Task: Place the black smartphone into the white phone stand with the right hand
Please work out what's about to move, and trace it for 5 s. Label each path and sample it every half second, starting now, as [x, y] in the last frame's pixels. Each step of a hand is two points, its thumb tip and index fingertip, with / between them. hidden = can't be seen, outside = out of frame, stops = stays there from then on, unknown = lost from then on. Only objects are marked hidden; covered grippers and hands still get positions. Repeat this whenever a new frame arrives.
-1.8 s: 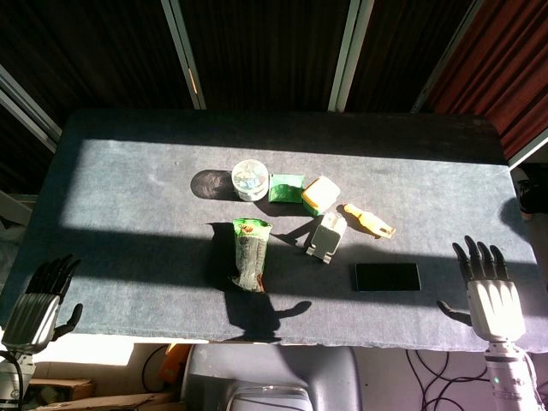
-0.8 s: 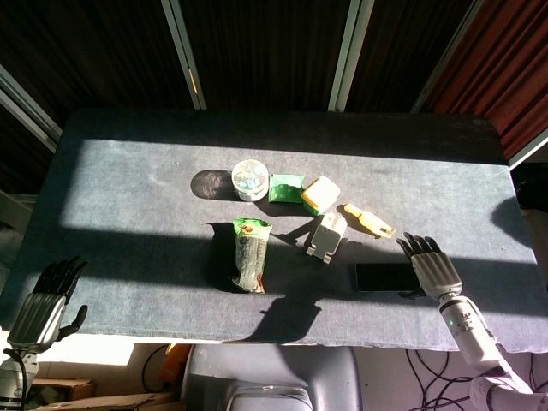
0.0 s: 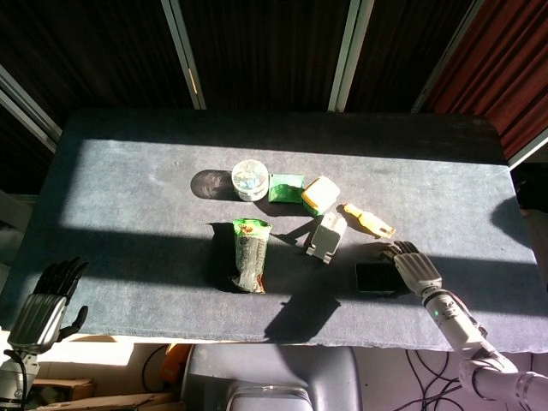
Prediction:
black smartphone: [388, 277] [388, 278] [388, 278] [388, 278] [389, 278] [389, 278] [394, 275] [399, 268] [404, 259] [403, 237] [376, 209]
right robot hand: [384, 296]/[382, 253] [384, 295]/[380, 255] [385, 295]/[381, 257] [385, 295]/[382, 258] [384, 295]/[383, 259] [382, 295]/[383, 260] [387, 293]/[386, 257] [391, 288]/[390, 250] [396, 279]/[393, 241] [399, 256]/[387, 221] [380, 227]/[360, 191]

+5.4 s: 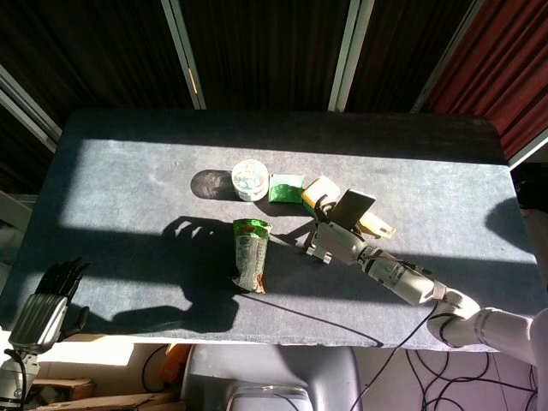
black smartphone: [346, 217] [350, 218] [353, 219] [344, 220] [346, 225] [343, 229] [337, 230] [337, 230] [339, 226] [341, 221] [343, 219]
left robot hand: [86, 307]/[90, 263] [88, 309]/[92, 264] [89, 310]/[94, 265] [90, 310]/[94, 266] [91, 311]/[96, 267] [92, 313]/[98, 267] [92, 313]/[98, 268] [92, 315]/[99, 269] stops
right robot hand: [359, 231]/[326, 197] [363, 231]/[330, 197] [365, 231]/[332, 198] [356, 232]/[320, 198] [357, 236]/[318, 202] [355, 240]/[314, 207] [350, 243]/[308, 210] [350, 242]/[307, 210] [352, 240]/[309, 208] [354, 238]/[310, 205] [356, 233]/[309, 202]

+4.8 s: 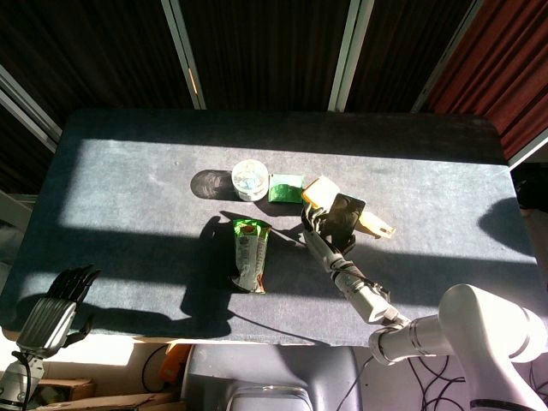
left robot hand: [92, 315]/[101, 270] [94, 317]/[103, 272] [96, 319]/[106, 275] [98, 320]/[108, 277] stops
right robot hand: [354, 236]/[309, 204] [360, 229]/[309, 200] [355, 231]/[301, 205] [357, 232]/[301, 205] [355, 229]/[301, 203] [352, 229]/[300, 201] [351, 231]/[301, 202] [350, 234]/[300, 201] [350, 235]/[298, 200] [352, 233]/[300, 197] [347, 234]/[296, 192]

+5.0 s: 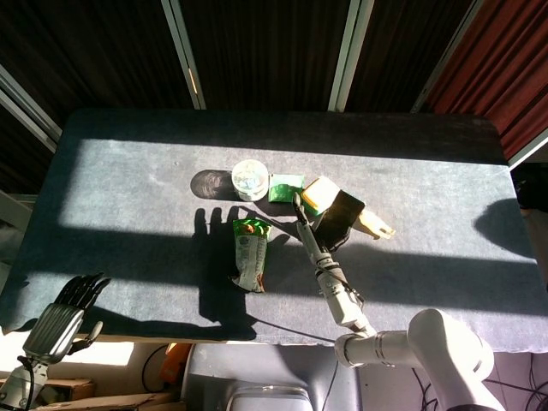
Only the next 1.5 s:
left robot hand: [100, 322]/[110, 278] [99, 321]/[109, 278] [91, 317]/[97, 273] [86, 312]/[89, 267]
right robot hand: [348, 235]/[296, 193] [338, 227]/[292, 184] [365, 258]/[352, 205] [405, 281]/[419, 225]

